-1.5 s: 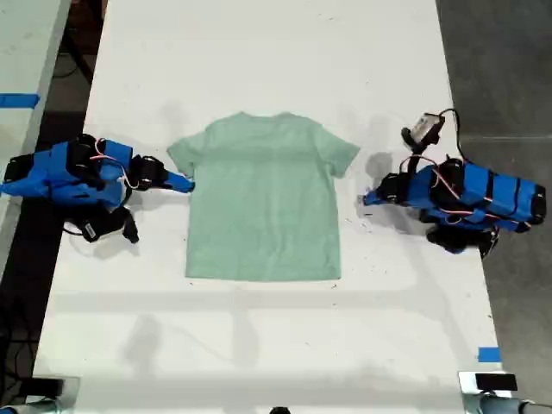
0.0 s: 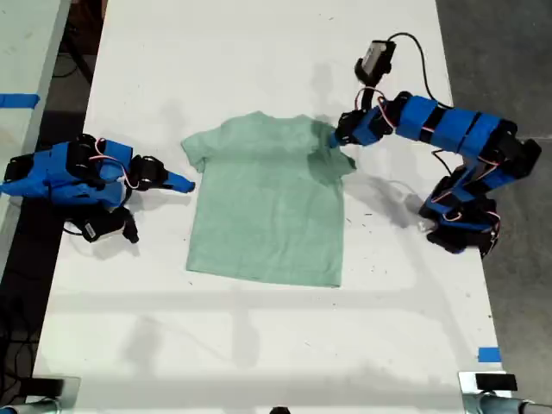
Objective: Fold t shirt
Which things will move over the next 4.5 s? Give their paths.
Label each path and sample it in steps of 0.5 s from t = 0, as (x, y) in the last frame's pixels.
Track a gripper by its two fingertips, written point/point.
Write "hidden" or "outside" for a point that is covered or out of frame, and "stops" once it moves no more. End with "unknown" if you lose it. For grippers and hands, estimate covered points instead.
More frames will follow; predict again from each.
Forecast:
robot's left gripper: (192, 191)/(193, 190) (192, 191)/(193, 190) (192, 191)/(193, 190) (192, 191)/(193, 190) (192, 191)/(193, 190) (192, 191)/(193, 190) (192, 191)/(193, 190) (192, 191)/(193, 190) (191, 193)/(192, 193) (187, 205)/(198, 195)
robot's right gripper: (329, 139)/(331, 139) (331, 145)/(344, 147) (369, 185)/(370, 186) (370, 191)/(371, 191) stops

